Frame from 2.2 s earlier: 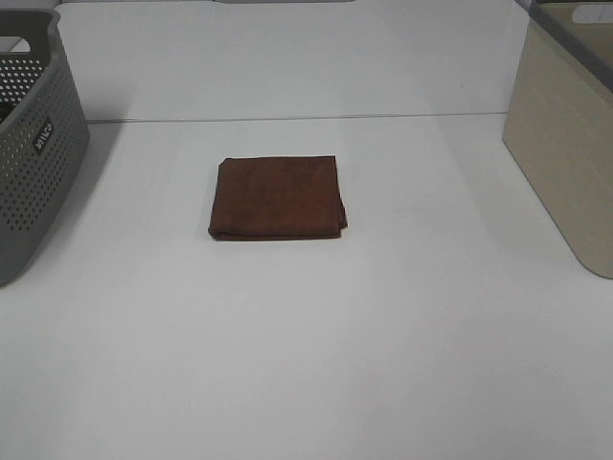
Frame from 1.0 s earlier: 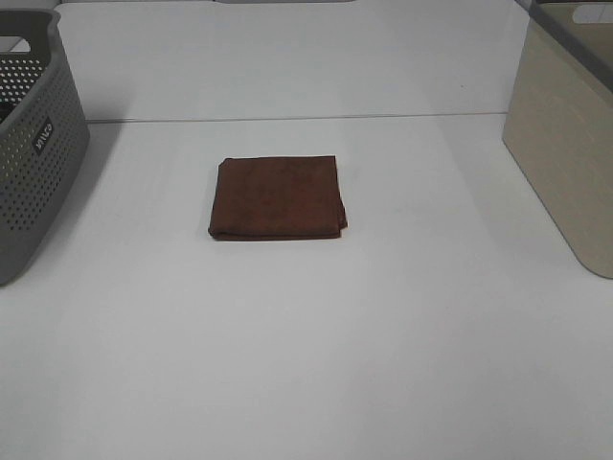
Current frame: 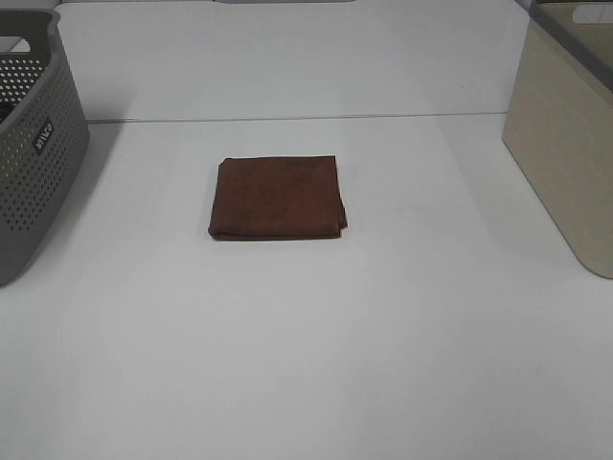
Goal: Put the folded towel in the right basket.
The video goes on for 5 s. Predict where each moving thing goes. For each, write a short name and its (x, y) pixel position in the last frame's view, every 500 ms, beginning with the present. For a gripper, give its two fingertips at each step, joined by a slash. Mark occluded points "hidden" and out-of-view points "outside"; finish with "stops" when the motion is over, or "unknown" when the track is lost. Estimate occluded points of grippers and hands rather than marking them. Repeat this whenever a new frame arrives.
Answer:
black robot gripper: outside outside outside outside outside outside (488, 60)/(544, 63) (360, 120)/(405, 131) (341, 144)/(380, 155) (322, 168)/(356, 180) (312, 191)/(332, 199)

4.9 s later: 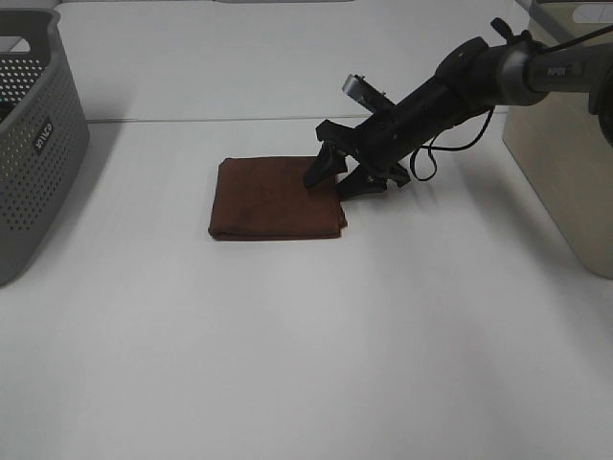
folded brown towel: (278, 197) (276, 199) (296, 174) (318, 149) hidden hidden hidden hidden hidden hidden hidden
black robot gripper: (307, 186)/(338, 197) (318, 199)/(324, 200) (321, 159)/(327, 159) (325, 118)/(329, 119) outside outside outside outside outside outside outside

